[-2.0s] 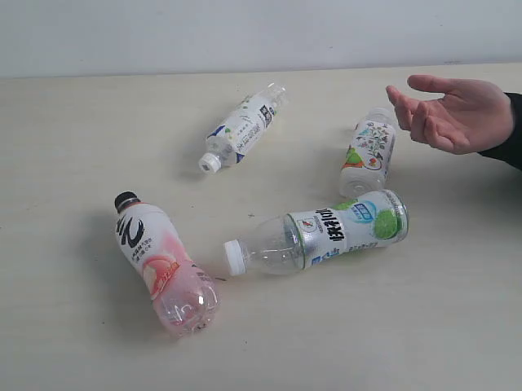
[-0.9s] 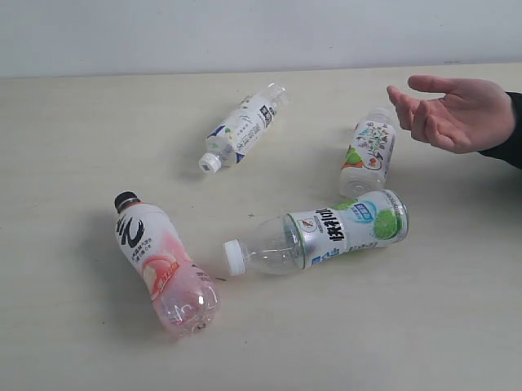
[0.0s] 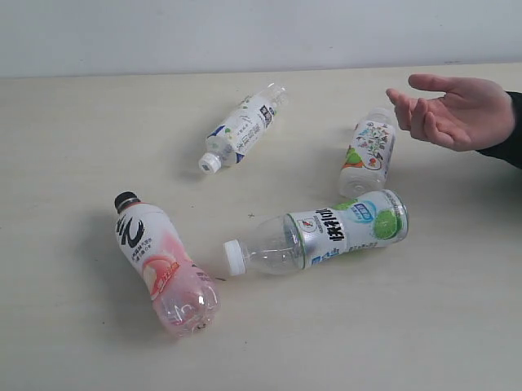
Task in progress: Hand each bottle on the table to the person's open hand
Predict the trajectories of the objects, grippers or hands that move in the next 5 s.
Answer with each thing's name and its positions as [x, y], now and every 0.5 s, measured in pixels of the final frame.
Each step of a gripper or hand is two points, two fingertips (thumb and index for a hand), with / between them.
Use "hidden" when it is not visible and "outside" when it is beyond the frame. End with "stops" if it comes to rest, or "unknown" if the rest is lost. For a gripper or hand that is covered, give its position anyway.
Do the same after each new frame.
clear bottle with lime label: [321, 234] [321, 234] [321, 234] [321, 234] [321, 234] [321, 234] [321, 234] [321, 234] [321, 239] [330, 222] [403, 173]
person's hand: [410, 80]/[388, 90] [410, 78]/[386, 96] [413, 73]/[381, 104] stops
robot's right gripper: outside outside outside [462, 94]/[462, 94] [383, 191]/[388, 182] [357, 257]/[364, 214] [312, 250]/[303, 191] [312, 269]/[298, 206] [309, 278]/[299, 227] [298, 258]/[303, 205] [321, 189]/[365, 148]

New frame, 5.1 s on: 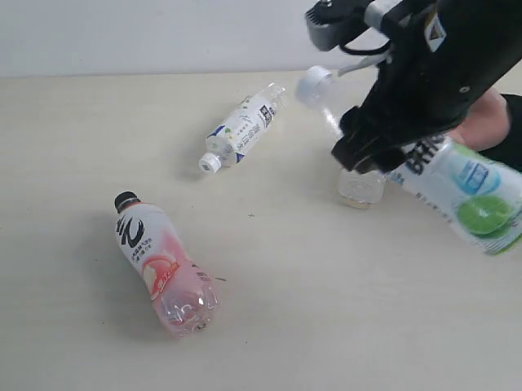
clear bottle with lime label: [421, 161] [476, 99] [466, 109] [453, 117] [449, 119] [443, 120] [440, 119] [438, 113] hidden hidden hidden
person's hand: [416, 80]/[380, 104] [422, 80]/[379, 103] [422, 78]/[379, 103] [429, 79]/[378, 104] [430, 79]/[378, 103] [429, 80]/[378, 100] [427, 80]/[377, 101] [425, 63]/[376, 100] [457, 26]/[426, 52] [489, 0]/[476, 4] outside
robot's right gripper: [357, 165]/[409, 126] [426, 75]/[492, 61] [412, 95]/[468, 85] [397, 111]/[449, 102] [397, 109]/[448, 101] [390, 110]/[454, 99] [428, 6]/[467, 0] outside outside outside outside

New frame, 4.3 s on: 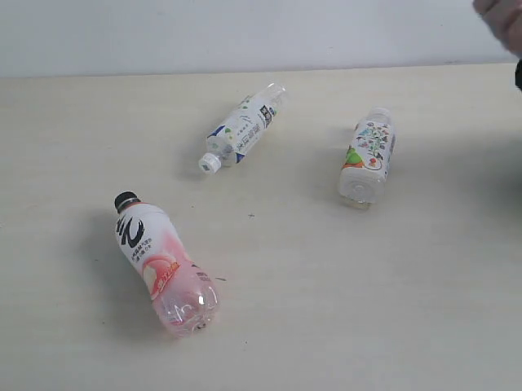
person's hand: [489, 0]/[476, 4] outside outside outside outside outside [510, 0]/[490, 8] [428, 34]/[383, 65] [415, 44]/[364, 82] [416, 46]/[365, 78] [414, 48]/[366, 77]
robot's right gripper: outside outside outside outside outside outside outside outside outside [404, 142]/[404, 142] [364, 186]/[382, 187]

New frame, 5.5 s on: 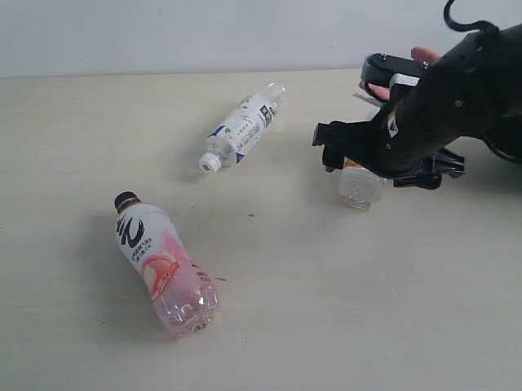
bottle with floral fruit label: [368, 157] [368, 157] [369, 158] [370, 158] [373, 170] [373, 200] [369, 220] hidden [514, 59] [464, 119] [442, 142]
person's hand: [414, 51]/[365, 77] [412, 51]/[367, 77] [413, 50]/[368, 73] [414, 49]/[369, 69] [414, 50]/[369, 68] [411, 54]/[369, 73] [409, 62]/[367, 83] [407, 69]/[365, 93] [401, 86]/[360, 110] [414, 93]/[365, 118] [420, 92]/[375, 118]
robot's right gripper: [334, 170]/[396, 184] [347, 156]/[406, 174] [341, 163]/[398, 179] [352, 169]/[394, 179] [352, 179]/[399, 186] [349, 224]/[404, 213] [395, 249]/[453, 223] outside outside [439, 136]/[495, 132] [417, 160]/[466, 159]

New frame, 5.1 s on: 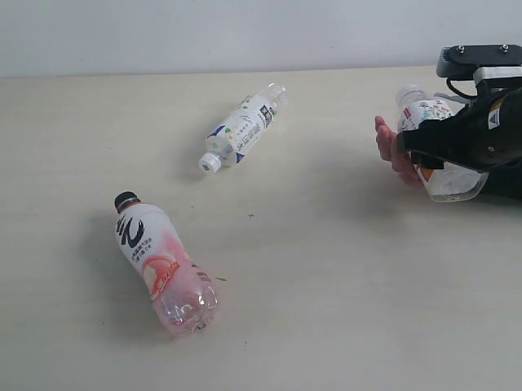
bottle with floral fruit label: [439, 145] [431, 142] [442, 111] hidden hidden hidden hidden hidden hidden hidden hidden
person's hand: [421, 92]/[378, 118] [422, 88]/[375, 117] [437, 59]/[390, 93] outside outside outside outside outside outside [409, 60]/[352, 97] [405, 68]/[348, 106]
robot's right gripper: [417, 160]/[466, 160] [407, 158]/[475, 158] [467, 56]/outside outside [461, 200]/[461, 199] [456, 191]/[456, 191] [498, 164]/[498, 164] outside outside outside outside

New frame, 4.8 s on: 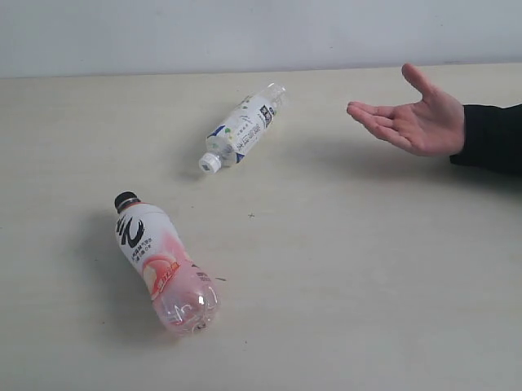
person's hand: [406, 67]/[350, 103] [404, 70]/[347, 108] [403, 72]/[349, 109] [402, 74]/[350, 109] [401, 76]/[352, 109] [401, 77]/[352, 111] [400, 78]/[352, 113] [400, 78]/[351, 114] stops
robot's left gripper: outside outside outside outside outside outside outside [29, 198]/[30, 198] [77, 244]/[129, 240] [111, 242]/[178, 229] [128, 258]/[188, 219]

